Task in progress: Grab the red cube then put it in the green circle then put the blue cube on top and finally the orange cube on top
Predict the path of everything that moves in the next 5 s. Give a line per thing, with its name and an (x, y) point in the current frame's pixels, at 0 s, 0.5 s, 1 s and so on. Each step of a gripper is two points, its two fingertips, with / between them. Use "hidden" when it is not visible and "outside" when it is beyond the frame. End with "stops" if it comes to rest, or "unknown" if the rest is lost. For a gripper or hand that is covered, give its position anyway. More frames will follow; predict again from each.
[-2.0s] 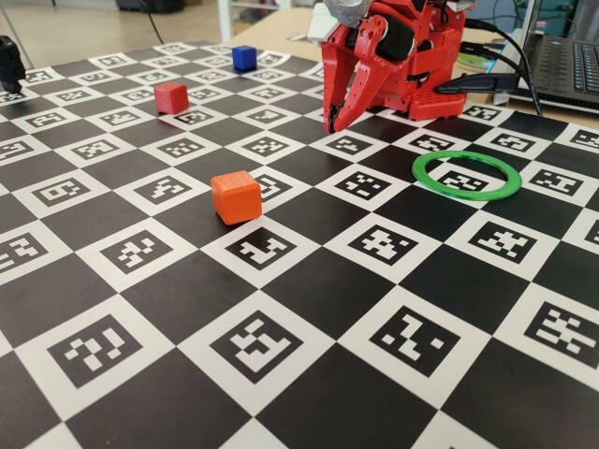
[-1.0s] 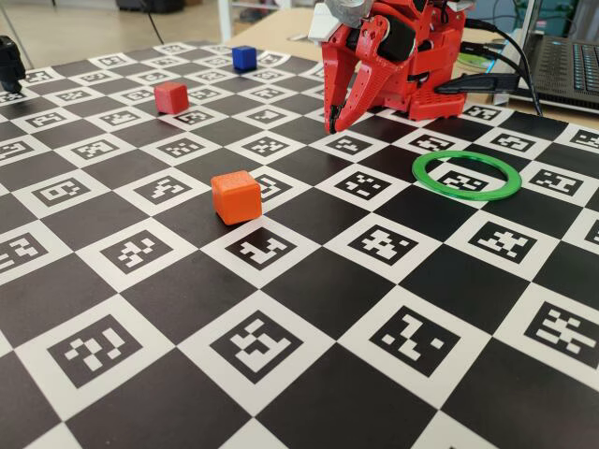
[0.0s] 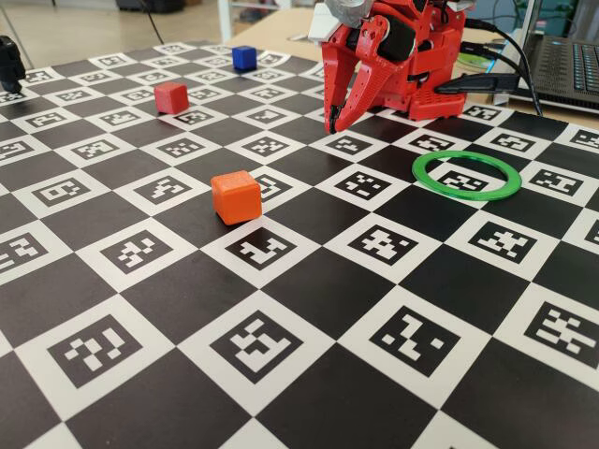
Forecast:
red robot gripper: (336, 131)/(329, 133) (320, 86)/(315, 87) (304, 40)/(300, 41) outside outside (133, 38)/(191, 30) (124, 80)/(182, 71) (136, 111)/(194, 99) (130, 113)/(187, 101) (135, 119)/(183, 99) (152, 120)/(183, 99)

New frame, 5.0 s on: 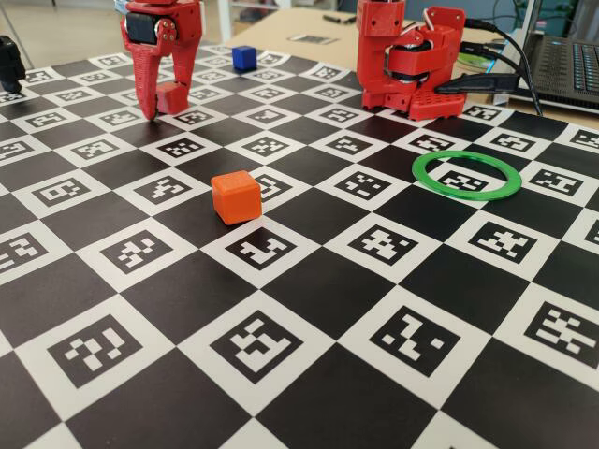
red cube: (170, 98) (183, 94) hidden (354, 9) (424, 54) (468, 100) (475, 145) (479, 157) (475, 160) stops
red robot gripper: (152, 120)/(183, 99) (172, 110)/(193, 94) outside outside outside (448, 120)/(472, 101) (461, 166)/(477, 146) (464, 180)/(480, 158) (459, 182)/(478, 160) (450, 176)/(478, 150) (431, 122)/(459, 103)

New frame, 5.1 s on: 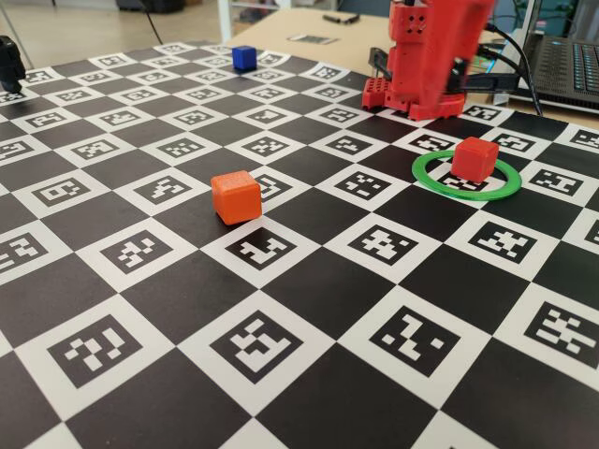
red robot gripper: (427, 109)/(454, 92) (226, 60)/(271, 46) (171, 20)/(221, 21) (190, 18)/(236, 18) (204, 17)/(247, 16) (212, 32)/(253, 29) (218, 55)/(258, 50) (218, 64)/(259, 59) (224, 64)/(259, 58) (232, 63)/(259, 56) (236, 58)/(258, 50)

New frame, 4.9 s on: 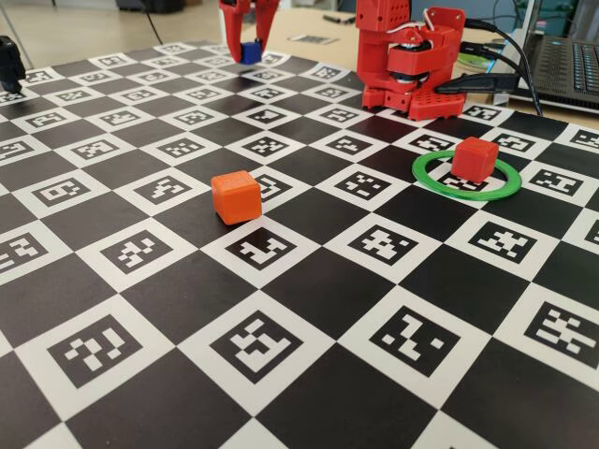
blue cube: (249, 52) (241, 34) (234, 15) (266, 2) (401, 11) (460, 27) (482, 54) (484, 93) (497, 114) (490, 121) (484, 127)
red robot gripper: (238, 62)/(259, 54) (227, 42)/(252, 35) (216, 22)/(245, 15) (246, 13)/(276, 1) (381, 28)/(407, 9) (442, 46)/(464, 27) (466, 74)/(486, 54) (469, 113)/(487, 93) (484, 134)/(499, 114) (475, 140)/(492, 120) (470, 147)/(488, 125)

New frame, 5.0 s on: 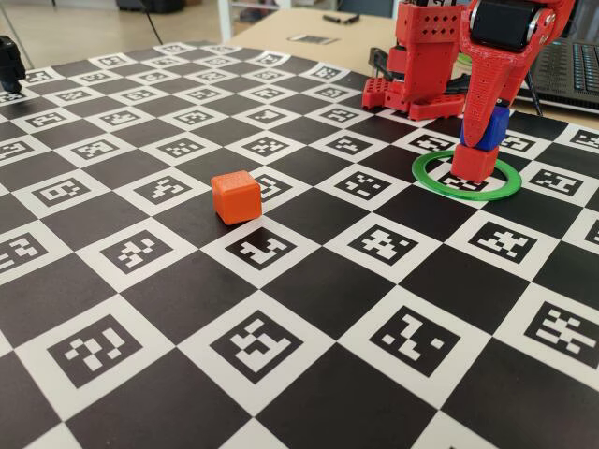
orange cube: (236, 197) (236, 197) (236, 197) (236, 197) (236, 197) (236, 197) (236, 197) (236, 197) (236, 197) (236, 197) (240, 176)
red robot gripper: (470, 147)/(488, 125) (468, 147)/(486, 125) (443, 149)/(485, 117) (438, 58)/(470, 45) (302, 88)/(364, 65) (200, 162)/(281, 135) (184, 193)/(268, 168) (186, 213)/(269, 189) (184, 220)/(269, 200) (181, 222)/(266, 206) (190, 199)/(265, 182)

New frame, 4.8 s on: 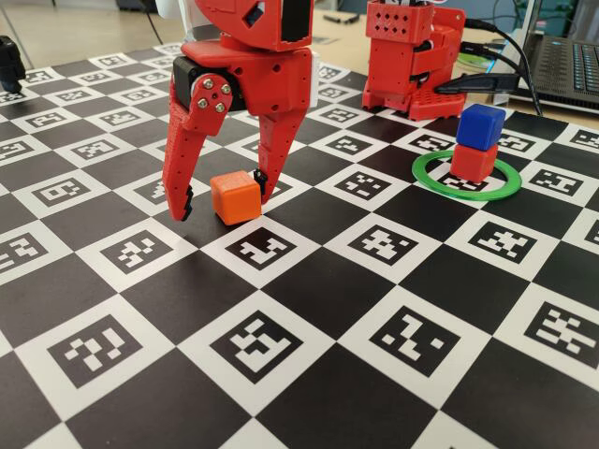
orange cube: (236, 197) (247, 144) (276, 34) hidden (506, 16) (495, 45) (484, 74) (482, 82) (483, 87) (485, 92) (485, 92)
red robot gripper: (180, 221)/(261, 203) (206, 165)/(271, 150) (246, 53)/(297, 42) outside (490, 36)/(509, 16) (480, 64)/(499, 45) (470, 93)/(488, 74) (468, 102)/(486, 82) (469, 106)/(487, 86) (465, 102)/(490, 85) (445, 69)/(484, 65)

